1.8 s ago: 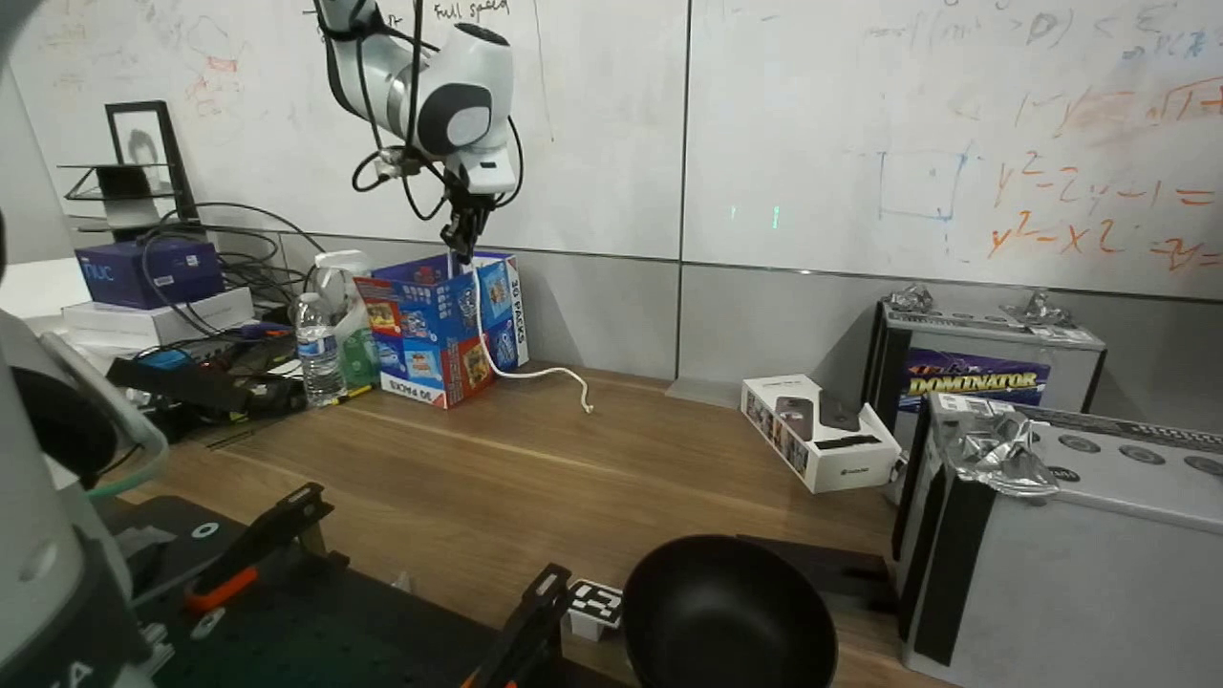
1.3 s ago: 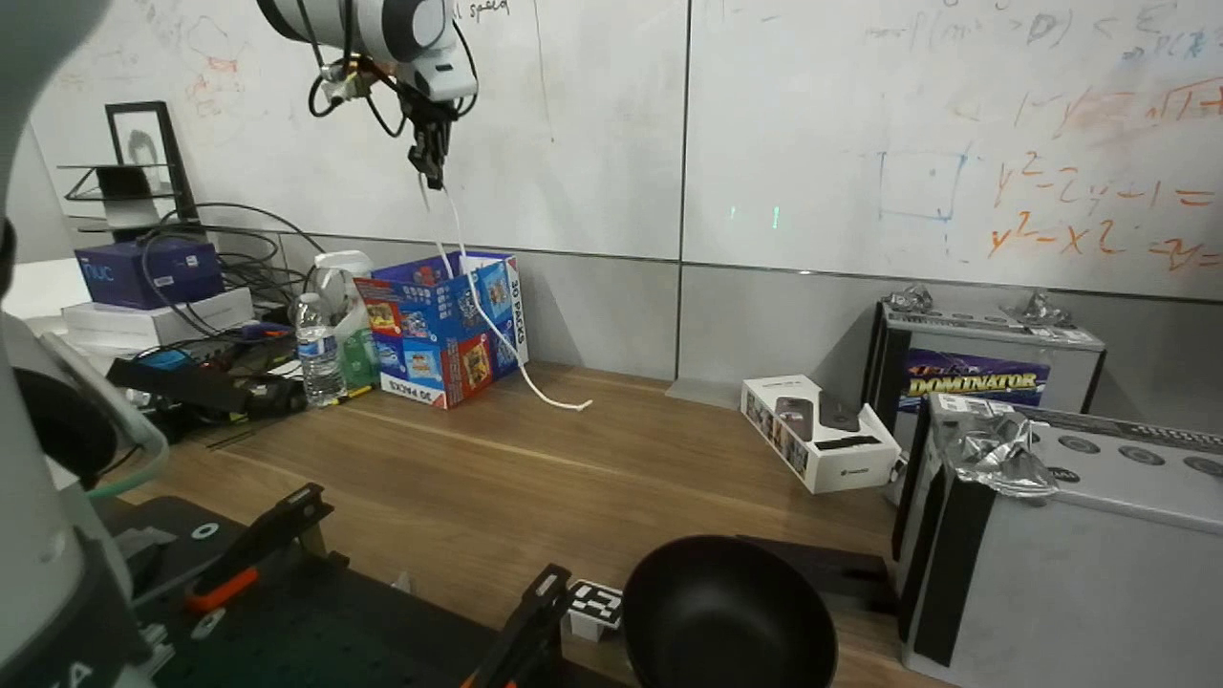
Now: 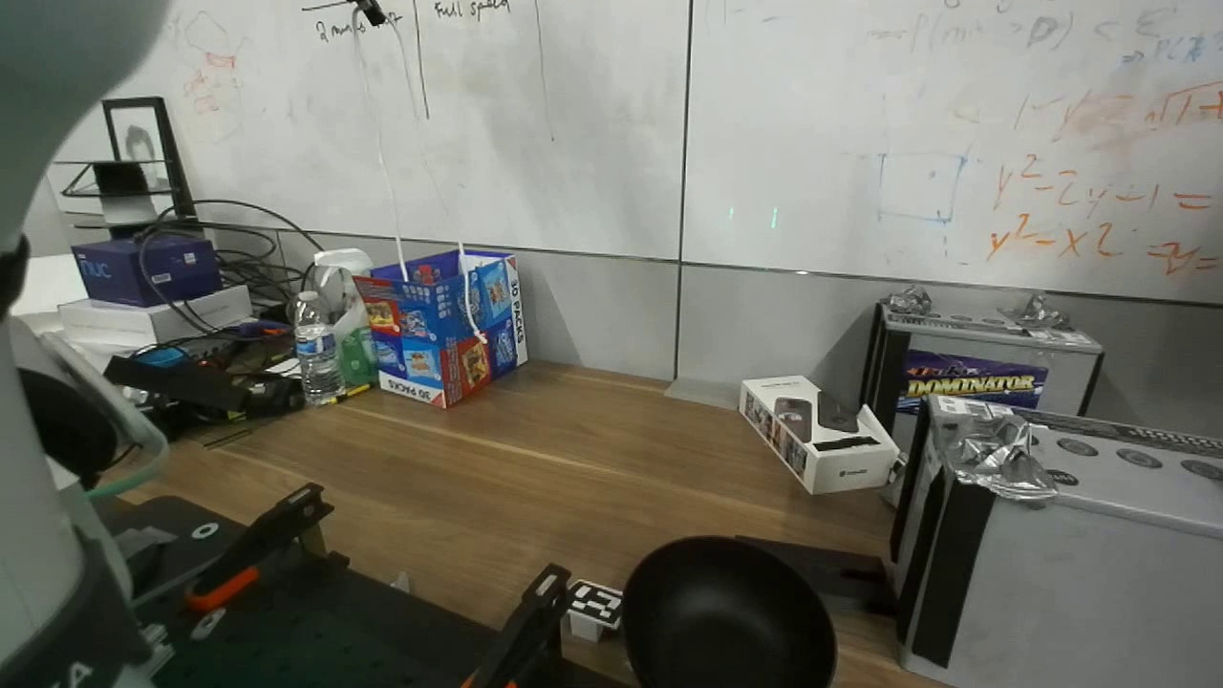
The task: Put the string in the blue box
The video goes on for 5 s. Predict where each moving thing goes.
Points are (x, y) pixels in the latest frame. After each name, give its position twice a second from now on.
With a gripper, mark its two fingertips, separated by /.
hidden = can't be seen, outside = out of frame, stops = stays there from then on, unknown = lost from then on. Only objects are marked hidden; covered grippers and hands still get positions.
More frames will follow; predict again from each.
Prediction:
white string: (415, 176) (409, 158) (404, 160) (406, 186) (409, 216) (413, 246) (427, 263) (450, 279) (463, 287) stops
gripper: (380, 20)/(381, 19) outside outside (344, 33)/(344, 32) (371, 123)/(372, 122) (400, 180)/(401, 180) (423, 225)/(424, 225) (431, 248)/(432, 247) (434, 247)/(437, 240) (467, 218)/(462, 213) (513, 235)/(517, 235)

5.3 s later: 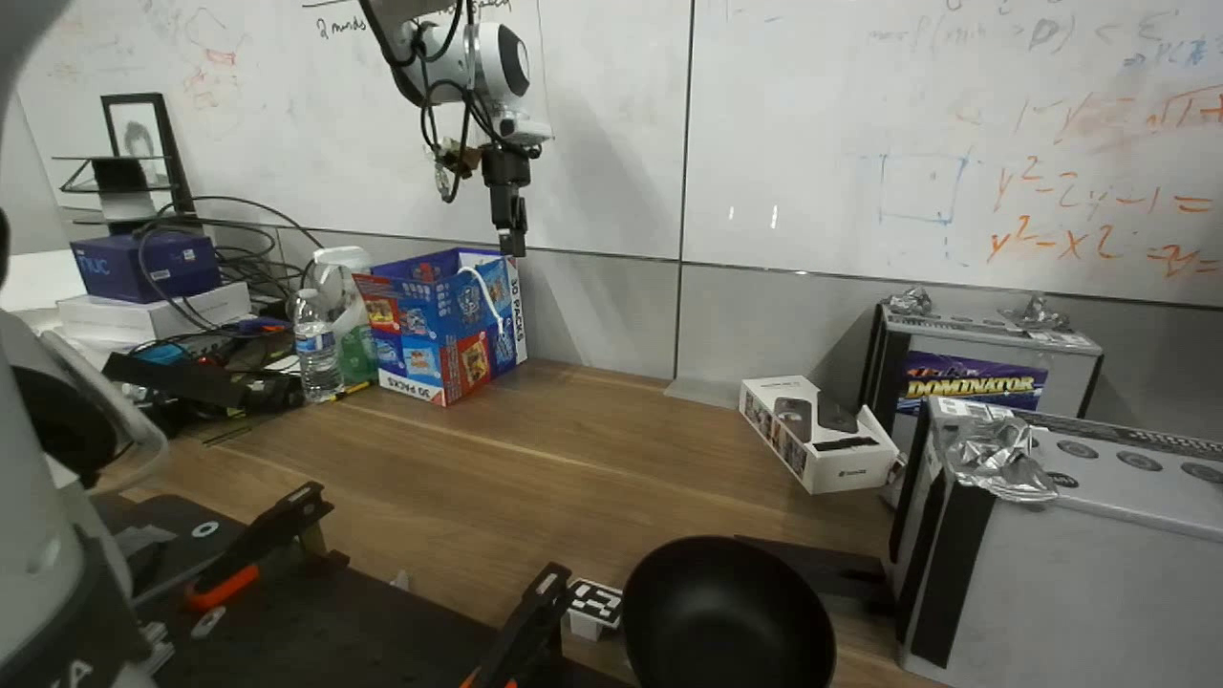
gripper: (511, 255)/(521, 257) (477, 283)/(493, 286) (458, 293)/(477, 292) (460, 302)/(479, 299) (476, 299)/(497, 289) (479, 291)/(504, 281) (472, 300)/(498, 290) (474, 308)/(494, 299) (481, 308)/(485, 305) (472, 277)/(472, 276) (433, 221)/(433, 220)

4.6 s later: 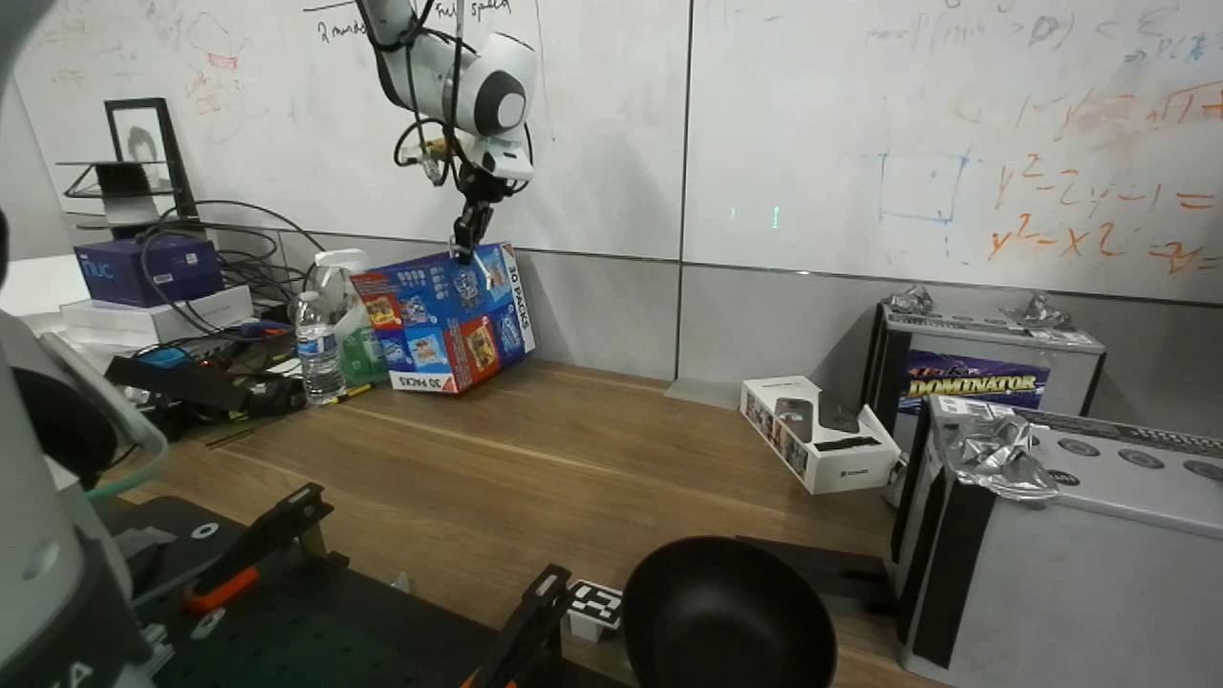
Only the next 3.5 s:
gripper: (466, 265)/(467, 265) (426, 215)/(426, 214) (420, 226)/(420, 225) (440, 246)/(438, 236) (515, 188)/(486, 183) (616, 116)/(558, 119) (715, 33)/(629, 43) (716, 4)/(612, 14)

